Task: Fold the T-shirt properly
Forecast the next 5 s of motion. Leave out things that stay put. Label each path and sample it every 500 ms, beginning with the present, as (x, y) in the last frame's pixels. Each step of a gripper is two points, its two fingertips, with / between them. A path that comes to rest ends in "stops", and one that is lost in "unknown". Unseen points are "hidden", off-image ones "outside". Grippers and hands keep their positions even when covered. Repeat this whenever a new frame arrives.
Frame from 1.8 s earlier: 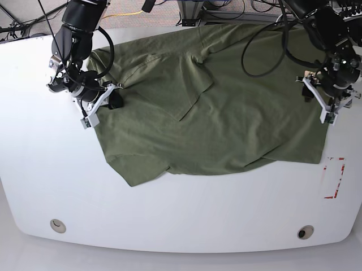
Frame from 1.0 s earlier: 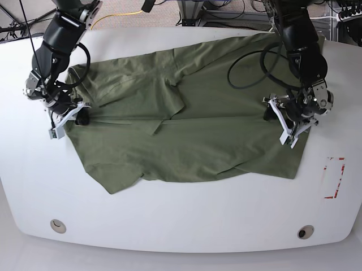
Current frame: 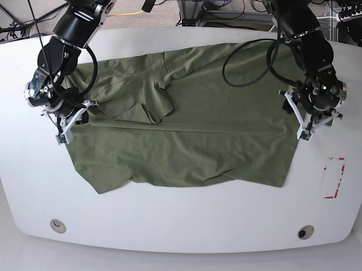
robot's left gripper: (311, 125)/(292, 118) (328, 73)/(309, 67) (328, 64)/(311, 59) (328, 58)/(312, 56) (317, 60)/(308, 58) (318, 61)/(316, 61) (324, 94)/(323, 94) (322, 105)/(320, 105) (319, 101)/(317, 101) stops
robot's right gripper: (85, 122)/(82, 122) (92, 99)/(89, 100) (98, 95)/(96, 95) (100, 92)/(97, 93) (100, 89)/(97, 90) (100, 89)/(97, 90) (100, 90)/(97, 90) (109, 95)/(101, 96) (102, 111)/(87, 115) (109, 97)/(96, 100) (102, 95)/(101, 96)

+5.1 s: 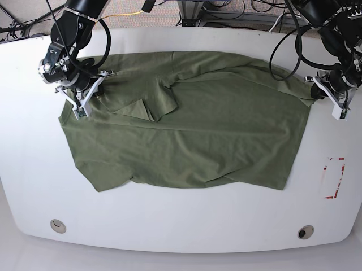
olive green T-shirt: (185, 121) (181, 125) (179, 127) (177, 129) (176, 129) (176, 129) (176, 129) (176, 129) (179, 117) (182, 114) (184, 113)
robot's left gripper: (317, 102)/(316, 102) (314, 113)/(313, 113) (307, 122)/(305, 122) (312, 129)/(311, 129) (311, 137)/(297, 138) (309, 141)/(292, 135) (287, 129)/(271, 121) (286, 128)/(270, 122) (302, 96)/(285, 88) (310, 89)/(294, 80) (314, 104)/(296, 94)
robot's right gripper: (100, 95)/(98, 95) (84, 91)/(83, 91) (80, 100)/(78, 100) (76, 103)/(74, 103) (74, 103)/(55, 103) (68, 87)/(50, 87) (75, 76)/(60, 75) (72, 79)/(58, 78) (66, 67)/(51, 67) (64, 67)/(49, 67) (70, 85)/(54, 86)

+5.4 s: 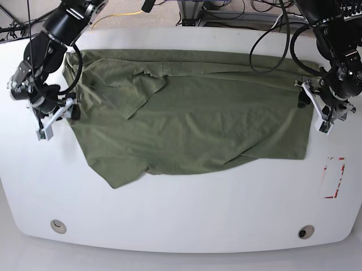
olive green T-shirt: (187, 112) (187, 112) (187, 112) (187, 112) (187, 112) (187, 112) (186, 111) (185, 108) (183, 103) (182, 92) (181, 83)
robot's left gripper: (321, 120)/(302, 112) (321, 119)/(303, 111) (321, 117)/(302, 109) (331, 135)/(305, 131) (327, 148)/(304, 155) (315, 152)/(293, 158) (298, 158)/(297, 158) (298, 168)/(297, 168) (301, 164)/(300, 164) (300, 148)/(300, 148) (304, 120)/(300, 118)
robot's right gripper: (77, 120)/(63, 120) (85, 164)/(73, 163) (97, 164)/(85, 161) (103, 163)/(101, 162) (102, 162)/(101, 162) (103, 162)/(101, 162) (102, 162)/(101, 162) (81, 162)/(81, 162) (65, 152)/(64, 152) (60, 117)/(59, 117) (68, 89)/(61, 89)

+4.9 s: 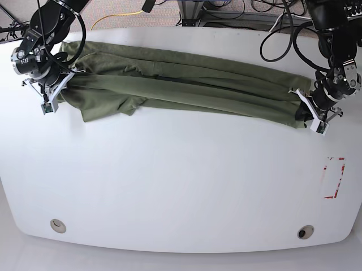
olive green T-shirt: (182, 83) (179, 81) (179, 81) (179, 81) (179, 81) (179, 81) (181, 80) (181, 80) (181, 80) (185, 83) (186, 89)
robot's left gripper: (301, 126)/(300, 126) (323, 121)/(305, 114) (298, 128)/(280, 120) (300, 110)/(283, 103) (304, 106)/(287, 100) (304, 106)/(287, 100) (303, 105)/(287, 100) (304, 107)/(287, 101) (305, 110)/(288, 104) (305, 109)/(288, 102) (332, 109)/(315, 108)
robot's right gripper: (66, 91)/(64, 91) (61, 82)/(41, 81) (84, 114)/(63, 115) (98, 120)/(80, 119) (95, 119)/(94, 119) (85, 118)/(84, 118) (78, 89)/(77, 89) (69, 73)/(64, 72) (68, 81)/(51, 81) (106, 72)/(97, 72) (103, 92)/(95, 93)

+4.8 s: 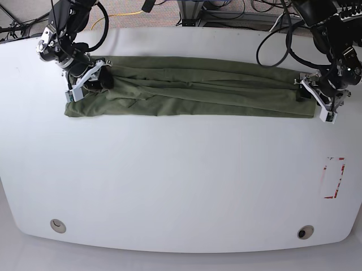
olive green T-shirt: (188, 87) (183, 93) (182, 93) (172, 94) (163, 95) (154, 95) (147, 95) stops
robot's left gripper: (319, 109)/(302, 106) (324, 103)/(304, 102) (314, 99)/(296, 100) (291, 105)/(289, 104) (231, 114)/(229, 113) (191, 109)/(189, 107) (177, 108)/(175, 106) (156, 121)/(143, 103) (223, 121)/(208, 108) (230, 97)/(217, 87) (229, 98)/(216, 88)
robot's right gripper: (108, 85)/(100, 85) (101, 95)/(94, 95) (100, 95)/(92, 96) (100, 94)/(92, 95) (101, 95)/(93, 96) (101, 96)/(93, 97) (101, 96)/(93, 97) (101, 97)/(93, 98) (99, 106)/(87, 107) (62, 104)/(40, 96) (74, 105)/(61, 96)

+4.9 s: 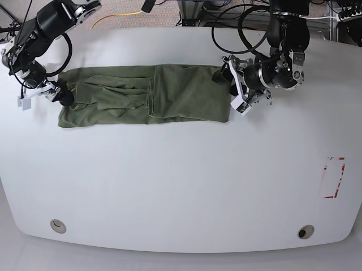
olive green T-shirt: (145, 94) (147, 94) (132, 100) (142, 106) (155, 109) (158, 111) (159, 111) (159, 111) (159, 111) (159, 111) (182, 110)
robot's left gripper: (229, 97)/(216, 87) (229, 98)/(216, 88) (219, 107)/(206, 99) (201, 110)/(188, 104) (200, 110)/(188, 104) (200, 110)/(188, 104) (214, 122)/(205, 117) (260, 123)/(251, 119) (260, 110)/(251, 106) stops
robot's right gripper: (69, 105)/(54, 95) (84, 103)/(80, 101) (68, 107)/(65, 107) (112, 115)/(109, 116) (158, 117)/(155, 118) (189, 119)/(169, 128) (169, 116)/(145, 129) (163, 102)/(152, 108) (182, 97)/(163, 112) (169, 109)/(168, 110) (210, 109)/(209, 110)

